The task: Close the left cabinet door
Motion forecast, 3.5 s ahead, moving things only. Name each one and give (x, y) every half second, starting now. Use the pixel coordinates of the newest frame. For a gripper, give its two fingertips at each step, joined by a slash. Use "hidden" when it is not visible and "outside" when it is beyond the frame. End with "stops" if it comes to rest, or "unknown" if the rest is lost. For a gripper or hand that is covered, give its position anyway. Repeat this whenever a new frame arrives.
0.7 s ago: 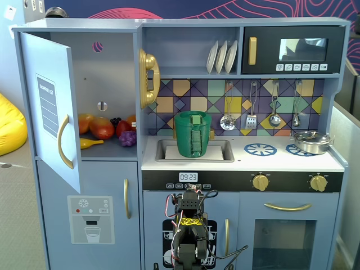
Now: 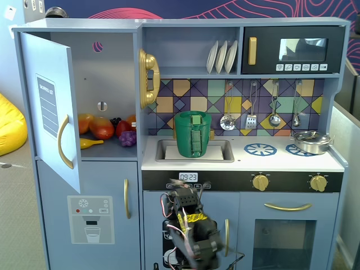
blue cabinet door with shopping list: (51, 107) (51, 107) (51, 107) (57, 106) (74, 99) (80, 96) stops
black robot gripper: (175, 205)/(174, 211) (96, 210)/(96, 218) (37, 202)/(37, 211) (38, 181)/(36, 190) (82, 153)/(78, 160) (123, 158)/(118, 164) (155, 183)/(153, 189) (187, 207)/(187, 213)

